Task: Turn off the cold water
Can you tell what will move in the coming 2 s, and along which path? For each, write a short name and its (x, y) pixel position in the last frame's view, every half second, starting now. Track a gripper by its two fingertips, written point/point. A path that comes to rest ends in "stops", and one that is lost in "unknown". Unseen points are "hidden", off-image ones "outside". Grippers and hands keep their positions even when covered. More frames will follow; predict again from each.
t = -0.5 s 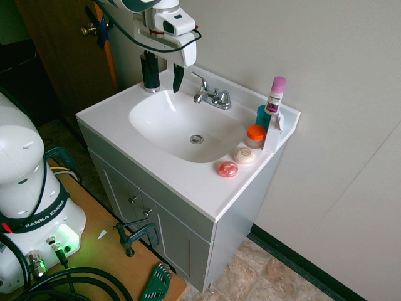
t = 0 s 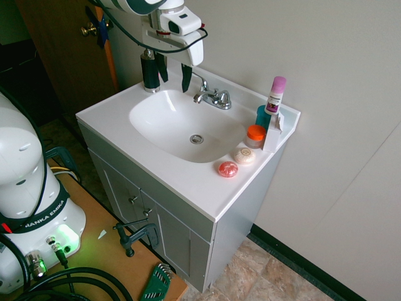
gripper: (189, 90)/(171, 80) (220, 97)/(205, 89) (231, 101)/(216, 94) (247, 108)/(230, 101) (247, 107)/(231, 100)

